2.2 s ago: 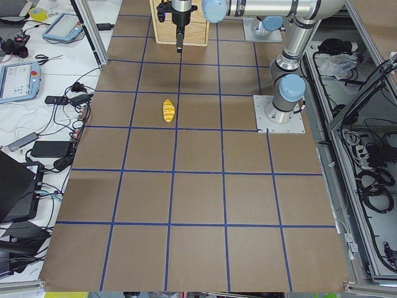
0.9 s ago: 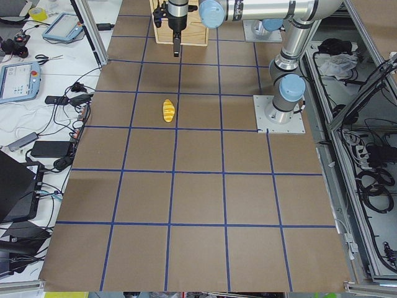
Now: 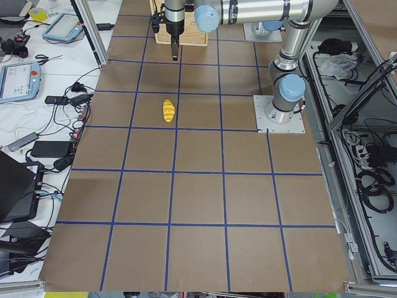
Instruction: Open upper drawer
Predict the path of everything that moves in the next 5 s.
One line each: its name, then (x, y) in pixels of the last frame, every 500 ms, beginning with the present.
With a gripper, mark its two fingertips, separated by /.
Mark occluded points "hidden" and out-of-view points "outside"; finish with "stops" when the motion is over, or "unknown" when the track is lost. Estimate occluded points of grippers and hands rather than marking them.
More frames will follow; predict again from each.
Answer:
robot's left gripper: (176, 58)/(176, 46) (175, 58)/(175, 46) (175, 56)/(175, 43) (171, 45)/(171, 32) (171, 33)/(171, 20) (172, 26)/(171, 12) (175, 24)/(173, 10) (178, 23)/(176, 9) (179, 23)/(177, 9) (179, 24)/(178, 11) (179, 27)/(177, 14)

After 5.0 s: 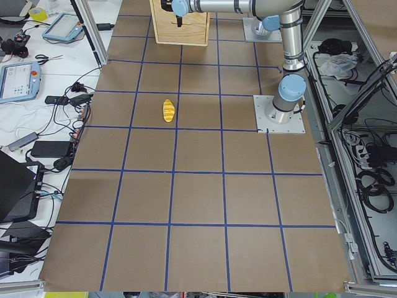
wooden drawer with black handle: (179, 12) (179, 12) (179, 12) (179, 13) (179, 14) (179, 16) (178, 17) stops
robot's left gripper: (179, 27)/(177, 14) (179, 28)/(178, 15) (180, 27)/(178, 15) (178, 30)/(177, 18) (177, 32)/(175, 20) (175, 36)/(173, 23) (174, 38)/(172, 26) (173, 39)/(171, 27) (173, 40)/(171, 28) (175, 39)/(172, 27) (176, 31)/(172, 18)

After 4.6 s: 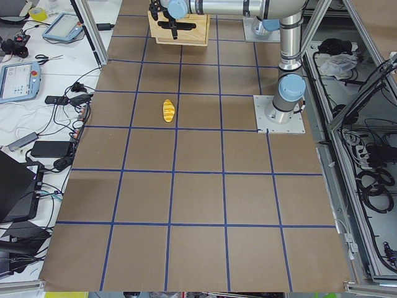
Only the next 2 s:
robot's left gripper: (175, 38)/(172, 26) (175, 29)/(172, 17) (172, 33)/(171, 21) (171, 49)/(171, 37) (176, 50)/(176, 38)

